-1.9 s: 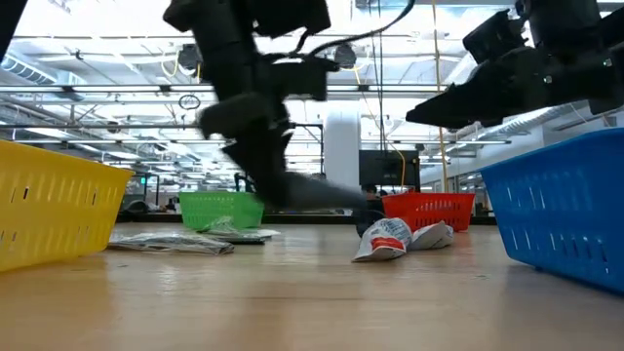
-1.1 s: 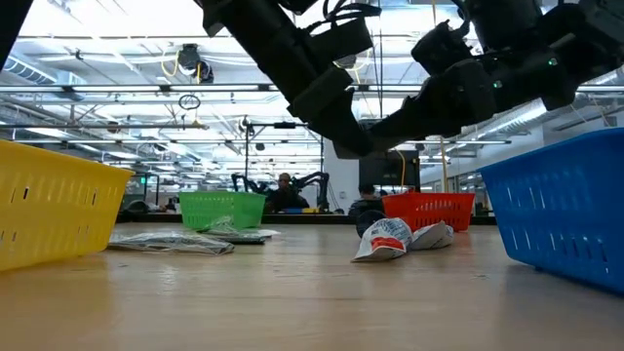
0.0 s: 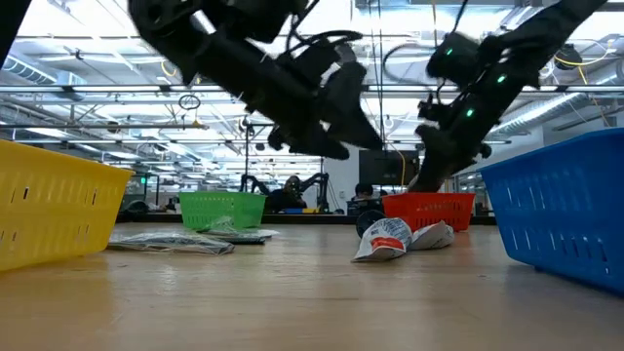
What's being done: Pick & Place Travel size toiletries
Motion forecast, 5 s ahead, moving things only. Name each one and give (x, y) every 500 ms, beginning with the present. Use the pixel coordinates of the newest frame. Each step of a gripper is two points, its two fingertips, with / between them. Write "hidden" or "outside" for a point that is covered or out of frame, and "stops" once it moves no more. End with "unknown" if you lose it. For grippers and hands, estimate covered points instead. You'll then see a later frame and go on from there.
dark gray tube: (432, 182) (434, 196) (437, 200) (438, 200) (438, 200) (438, 200) (438, 200) (438, 200) (438, 200) (438, 200) hidden
dark round bottle: (371, 224) (371, 224) (371, 224) (371, 224) (371, 224) (367, 226) (316, 190) (279, 163) hidden hidden hidden
robot's left gripper: (352, 154)/(380, 143) (337, 167)/(363, 159) (337, 168)/(362, 161) (341, 179)/(367, 161) (340, 180)/(372, 160) (356, 238)/(394, 222) (326, 240)/(340, 242) (215, 159)/(226, 161) (202, 198)/(216, 200) (223, 177)/(249, 175) (294, 130)/(320, 120)
robot's right gripper: (427, 174)/(438, 173) (421, 188)/(438, 184) (400, 127)/(411, 129) (417, 155)/(419, 154) (417, 154)/(421, 149) (417, 152)/(420, 148) (417, 150)/(420, 146) (419, 152)/(421, 147) (419, 152)/(421, 147) (418, 152)/(421, 147) (441, 152)/(421, 160)

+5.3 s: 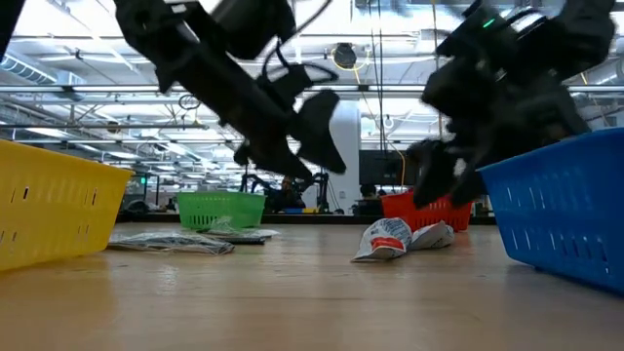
white tube: (428, 237) (446, 192) (460, 156) hidden hidden hidden hidden hidden hidden hidden hidden
white and red toothpaste tube: (384, 240) (374, 239) (367, 239) stops
comb in clear wrapper: (238, 231) (238, 231) (238, 231) (238, 231) (238, 231) (238, 231) (293, 231) (334, 232) (369, 230) (415, 224) (426, 211)
robot's left gripper: (315, 176)/(344, 167) (316, 210)/(345, 205) (299, 204)/(332, 204) (305, 201)/(337, 202) (341, 149)/(365, 141) (206, 183)/(207, 177) (276, 242)/(277, 242) (360, 187)/(360, 187) (357, 260)/(358, 259) (372, 263)/(373, 262) (371, 183)/(373, 177)
robot's right gripper: (447, 197)/(417, 200) (441, 230)/(430, 230) (539, 103)/(534, 115) outside (553, 108)/(513, 135) (419, 136)/(411, 143) (418, 140)/(411, 147) (420, 180)/(424, 193) (390, 226)/(399, 243) (416, 238)/(417, 245) (446, 218)/(446, 219)

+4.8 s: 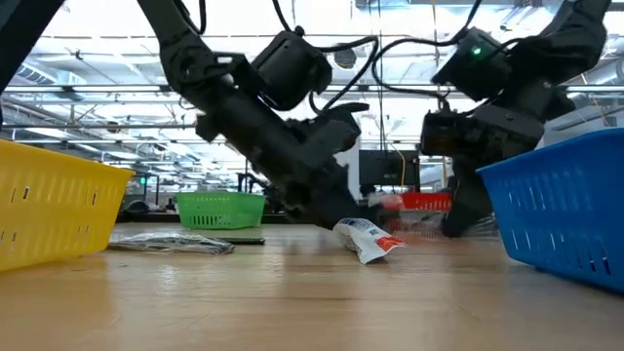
comb in clear wrapper: (434, 219) (414, 198) (383, 191) (342, 176) (215, 102) hidden (19, 90) hidden hidden hidden hidden
black comb: (226, 241) (226, 241) (226, 241) (226, 241) (226, 241) (226, 241) (226, 241) (226, 241) (226, 241) (229, 241) (242, 240)
robot's left gripper: (367, 241)/(368, 241) (382, 138)/(393, 129) (379, 171)/(385, 168) (340, 167)/(341, 167) (138, 35)/(137, 33) outside outside outside (234, 171)/(233, 164) (257, 240)/(254, 245) (279, 180)/(278, 180)
robot's right gripper: (448, 226)/(447, 227) (423, 207)/(423, 207) (411, 196)/(411, 196) (395, 171)/(393, 179) (384, 124)/(385, 137) (384, 123)/(385, 137) (384, 122)/(384, 136) (385, 121)/(384, 136) (385, 122)/(384, 136) (386, 128)/(386, 140) (387, 130)/(386, 142)

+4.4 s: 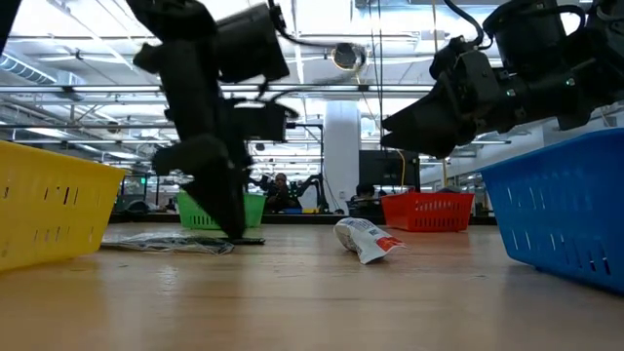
black comb: (226, 241) (240, 240) (253, 239) (266, 239) (274, 238) (283, 237) (296, 237) (308, 237) (312, 237) (320, 239) (315, 240)
robot's left gripper: (242, 236)/(237, 239) (304, 184)/(306, 186) (238, 215)/(233, 215) (326, 223)/(326, 227) (294, 164)/(294, 160) (264, 241)/(264, 241) (279, 271)/(279, 272) (281, 268)/(282, 269) (290, 261)/(290, 261) (297, 254)/(298, 254) (296, 236)/(296, 236)
robot's right gripper: (386, 127)/(385, 140) (387, 130)/(386, 142) (386, 128)/(386, 140) (386, 128)/(385, 140) (379, 152)/(378, 170) (320, 198)/(320, 208) (345, 242)/(342, 250) (373, 260)/(367, 267) (376, 266)/(373, 273) (372, 246)/(369, 266) (365, 223)/(361, 245)

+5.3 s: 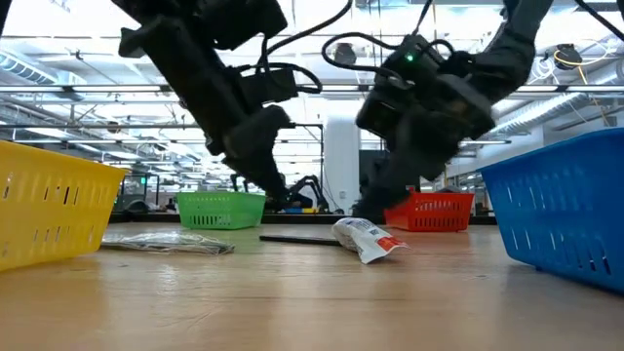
white and red toothpaste tube: (367, 239) (366, 239) (366, 239) (369, 239) (374, 238) (379, 238) stops
black comb: (312, 241) (308, 240) (304, 240) (310, 238) (324, 236) (338, 233) (351, 224) (358, 205) (360, 180) (361, 166) (332, 147)
robot's left gripper: (282, 194)/(283, 194) (285, 243)/(285, 243) (269, 248)/(269, 248) (275, 254)/(275, 254) (327, 228)/(328, 228) (339, 271)/(340, 271) (340, 273)/(340, 273) (345, 130)/(346, 129) (336, 129)/(340, 127) (329, 140)/(330, 139) (317, 141)/(318, 141)
robot's right gripper: (383, 187)/(367, 206) (383, 227)/(367, 234) (354, 225)/(358, 222) (363, 226)/(357, 231) (380, 231)/(378, 238) (377, 241)/(380, 250) (390, 251)/(389, 252) (389, 212)/(389, 212) (373, 179)/(373, 179) (372, 177)/(372, 177) (371, 169)/(370, 170)

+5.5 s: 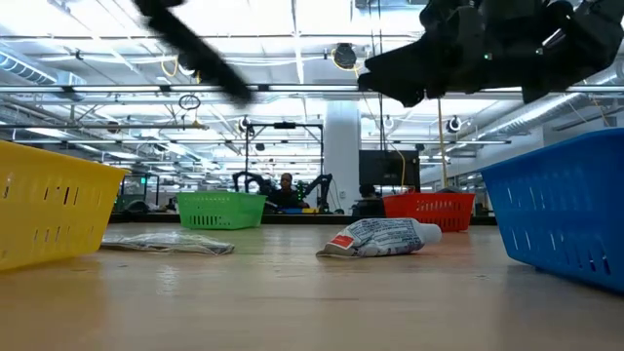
white and red toothpaste tube: (381, 238) (381, 238) (381, 238) (381, 238) (381, 238) (391, 193) (408, 118) hidden hidden hidden hidden
flat item in clear plastic packet: (159, 244) (159, 244) (159, 244) (159, 244) (159, 244) (159, 244) (159, 244) (159, 244) (159, 244) (173, 243) (191, 243)
yellow basket: (53, 204) (51, 198) (49, 196) (47, 204) (47, 204) (47, 204) (47, 204) (47, 204) (47, 204) (43, 204) (37, 205)
robot's left gripper: (177, 24)/(177, 24) outside outside (172, 143)/(144, 133) (298, 169)/(311, 161) (292, 177)/(309, 166) (295, 172)/(310, 163) (294, 173)/(310, 164) (295, 172)/(310, 162) (281, 138)/(282, 132) (172, 195)/(164, 190)
robot's right gripper: (368, 68)/(362, 80) (376, 64)/(368, 77) (377, 59)/(368, 72) (380, 77)/(370, 88) (381, 106)/(366, 125) (385, 222)/(367, 226) (390, 153)/(386, 155) (569, 72)/(563, 80) (606, 129)/(575, 153) (380, 104)/(380, 103) (383, 115)/(379, 117)

